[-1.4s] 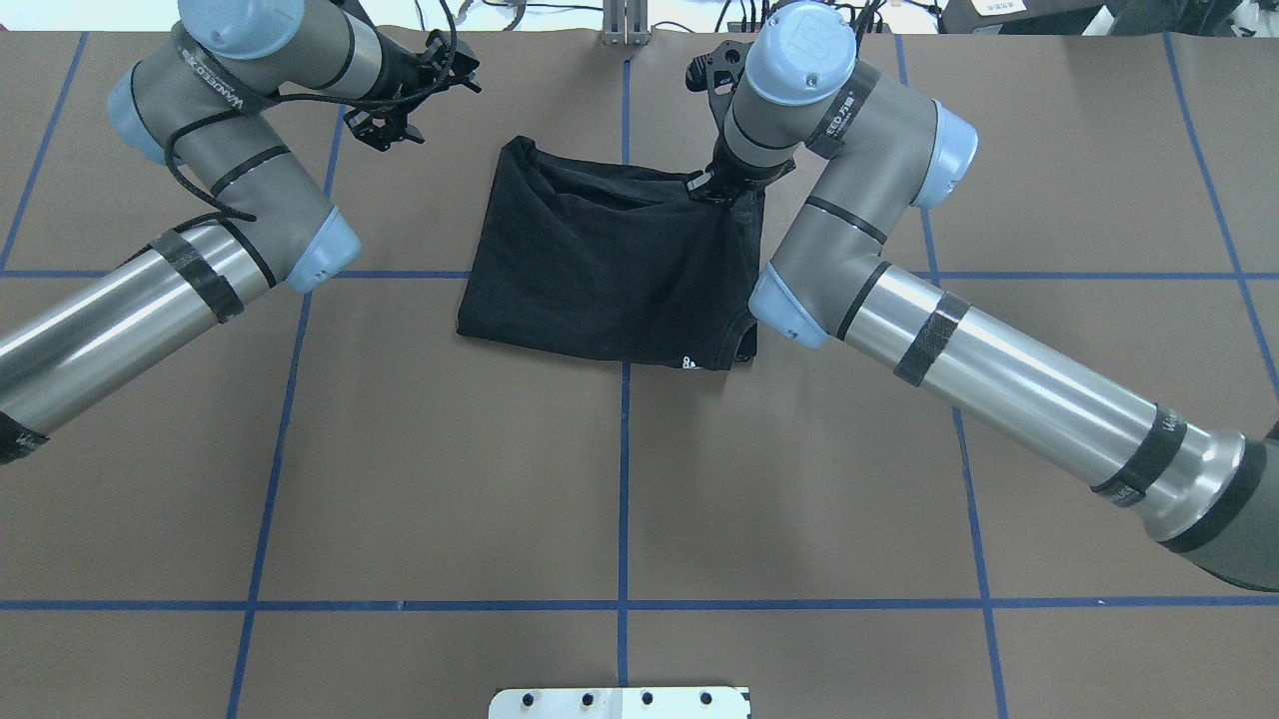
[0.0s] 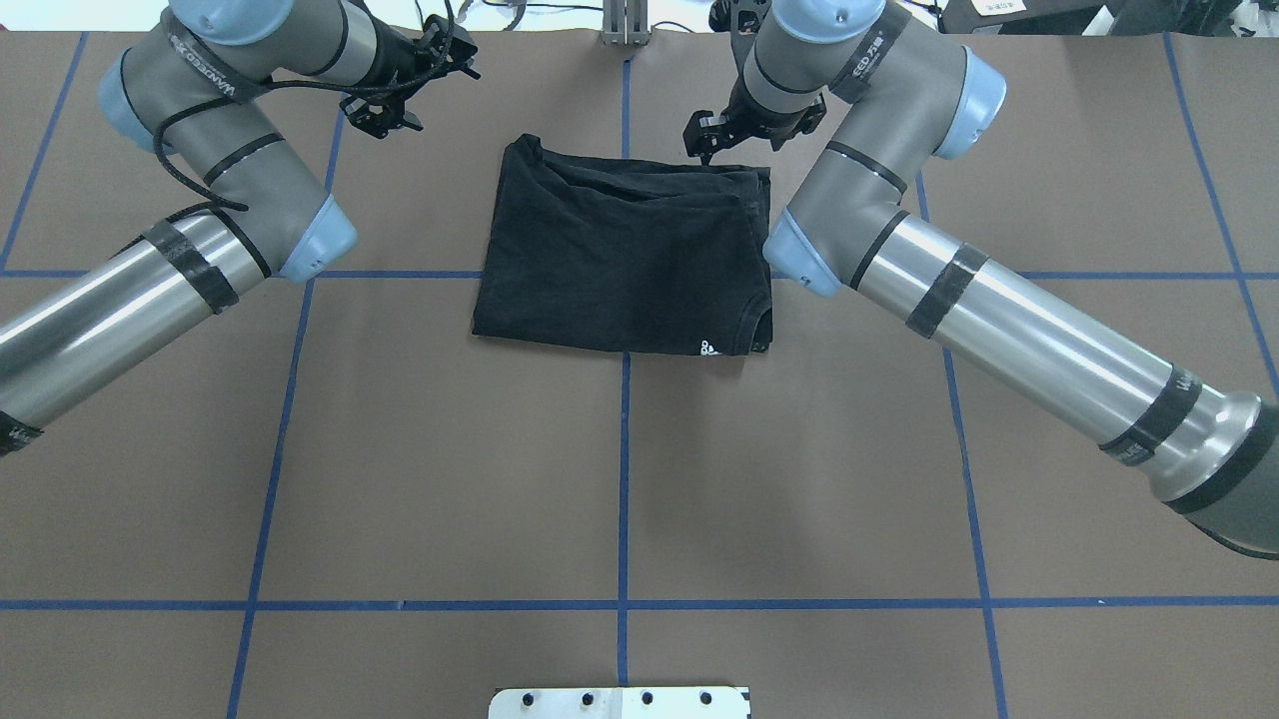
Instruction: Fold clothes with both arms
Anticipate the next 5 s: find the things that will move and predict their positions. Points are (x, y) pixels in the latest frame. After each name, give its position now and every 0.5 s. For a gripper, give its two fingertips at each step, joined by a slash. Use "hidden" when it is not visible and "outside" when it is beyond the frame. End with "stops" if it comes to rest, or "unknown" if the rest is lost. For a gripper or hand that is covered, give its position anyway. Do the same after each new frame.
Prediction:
robot's left gripper: (419, 123)/(472, 77) (349, 105)/(411, 73) (173, 88)/(243, 87) outside/(58, 110) outside outside outside outside outside outside outside
robot's right gripper: (708, 159)/(770, 146) (771, 111)/(843, 105) (929, 97)/(1005, 82) (1104, 117)/(1182, 100) (1219, 142)/outside (1256, 199)/outside outside outside outside outside outside

